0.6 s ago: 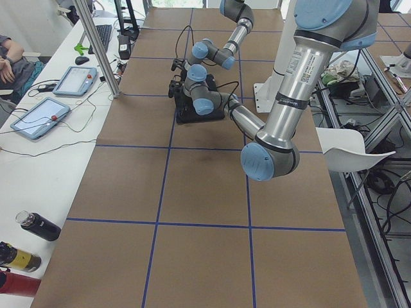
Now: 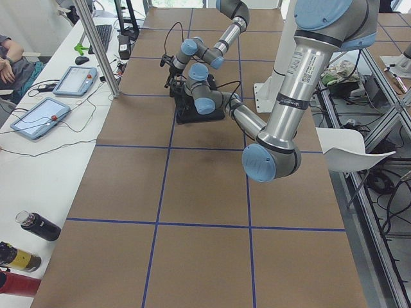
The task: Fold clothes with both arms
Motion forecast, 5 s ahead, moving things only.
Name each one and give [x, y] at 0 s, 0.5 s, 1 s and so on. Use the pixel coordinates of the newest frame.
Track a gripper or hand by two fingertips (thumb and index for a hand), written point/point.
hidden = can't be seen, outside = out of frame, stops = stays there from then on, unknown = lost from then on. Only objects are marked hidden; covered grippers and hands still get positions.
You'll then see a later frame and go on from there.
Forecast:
robot's left gripper: [184, 114]/[186, 100] [184, 114]/[186, 100] [184, 114]/[186, 100] [180, 121]/[184, 107] [170, 142]/[177, 128] [160, 180]/[171, 165] [169, 220]/[178, 199] [184, 235]/[191, 212] [187, 228]/[195, 206] [185, 215]/[193, 193] [182, 210]/[187, 187]
robot's right gripper: [166, 88]/[166, 88] [164, 86]/[164, 84] [164, 84]/[166, 76] [171, 67]/[172, 58] [181, 45]/[180, 37] [190, 30]/[188, 23] [203, 18]/[200, 13] [205, 16]/[202, 10] stops

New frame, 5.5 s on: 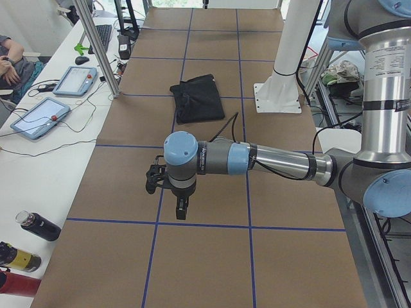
hand on the left: [6, 58]/[11, 64] [7, 59]/[12, 64] [8, 59]/[14, 64] [8, 60]/[14, 65] [9, 61]/[15, 66] [10, 62]/[16, 67] [11, 64]/[17, 68] stops
robot's right gripper: [206, 10]/[205, 4] [209, 5]/outside stops

